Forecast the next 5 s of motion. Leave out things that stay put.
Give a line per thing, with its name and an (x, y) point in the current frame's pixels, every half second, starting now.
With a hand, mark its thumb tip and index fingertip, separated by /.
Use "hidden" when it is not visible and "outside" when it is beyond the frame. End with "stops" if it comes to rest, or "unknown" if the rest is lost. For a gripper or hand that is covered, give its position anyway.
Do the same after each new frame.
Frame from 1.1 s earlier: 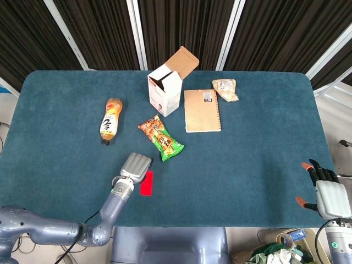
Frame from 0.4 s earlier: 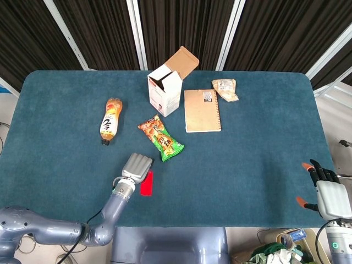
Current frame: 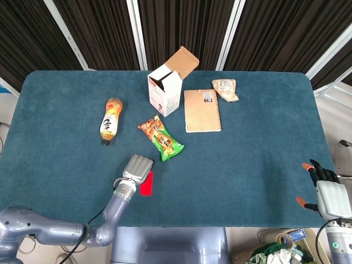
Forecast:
red tape strip: (146, 183) (146, 183) (146, 183) (146, 183) (146, 183) (146, 183) (146, 184) (145, 186) (143, 188) (148, 181) (159, 170)
left robot hand: (146, 175)/(150, 167) (146, 175)/(150, 168) (146, 175)/(150, 169) (146, 175)/(149, 171) (147, 174)/(149, 171) (147, 174)/(149, 171) (146, 175)/(148, 172) (143, 178)/(145, 174) (138, 180)/(140, 177) (143, 174)/(144, 172) (154, 163)/(156, 161)

